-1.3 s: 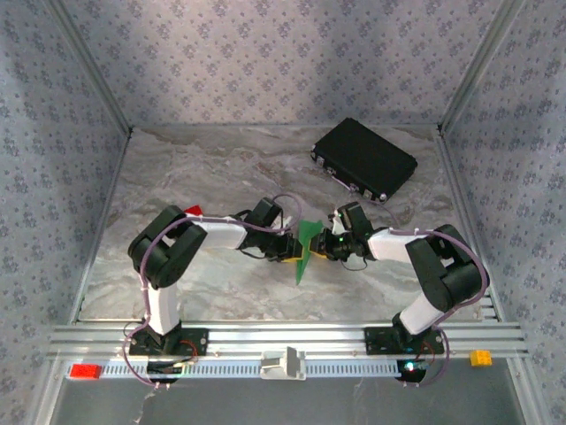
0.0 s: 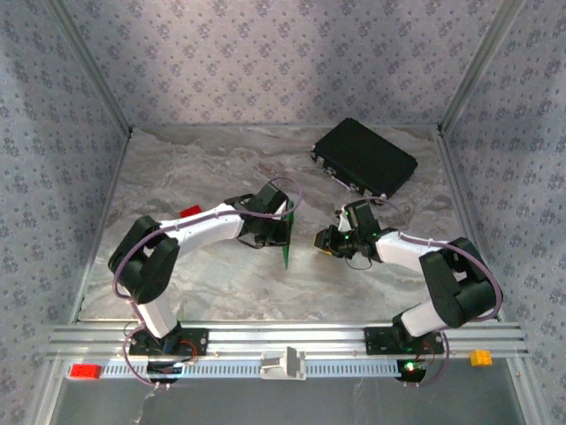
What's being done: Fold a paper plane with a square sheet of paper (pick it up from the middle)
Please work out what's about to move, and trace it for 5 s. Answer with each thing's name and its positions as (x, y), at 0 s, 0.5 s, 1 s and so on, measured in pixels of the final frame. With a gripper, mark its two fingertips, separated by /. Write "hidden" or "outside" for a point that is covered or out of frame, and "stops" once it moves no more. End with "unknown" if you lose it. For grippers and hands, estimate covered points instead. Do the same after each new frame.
green paper plane: (287, 230) (280, 241) stops
robot's left gripper: (287, 242)/(287, 242) (275, 253)/(275, 253) (275, 255)/(276, 255) (273, 256)/(277, 256) (273, 256)/(279, 257) (273, 257)/(280, 257) (273, 256)/(281, 256) (273, 256)/(282, 256) (274, 253)/(284, 253) (274, 251)/(285, 251) (263, 224)/(278, 223)
robot's right gripper: (314, 243)/(319, 246) (314, 245)/(319, 247) (314, 245)/(319, 247) (314, 245)/(319, 247) (314, 245)/(319, 247) (314, 245)/(319, 247) (314, 245)/(319, 247) (314, 244)/(319, 247) (315, 244)/(320, 247) (317, 244)/(323, 247) (333, 221)/(343, 223)

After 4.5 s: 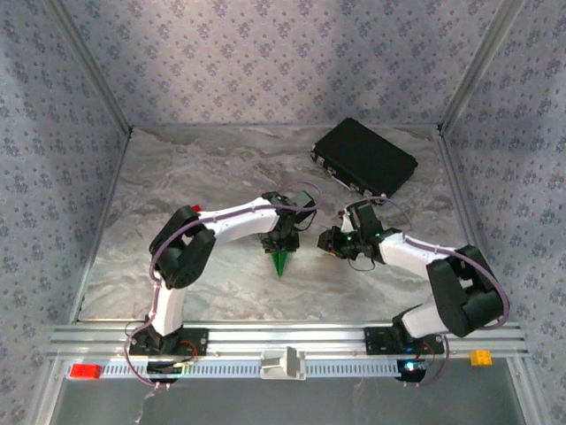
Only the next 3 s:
robot's left gripper: (274, 250)/(285, 250) (255, 220)/(274, 219) (171, 213)/(205, 205) (147, 217)/(180, 209) (159, 214)/(190, 211) (154, 207)/(185, 202) (158, 207)/(188, 203)
robot's right gripper: (318, 244)/(324, 247) (337, 215)/(349, 218) (382, 200)/(408, 205) (381, 208)/(406, 210) (374, 209)/(404, 209) (378, 202)/(408, 203) (378, 202)/(408, 203)

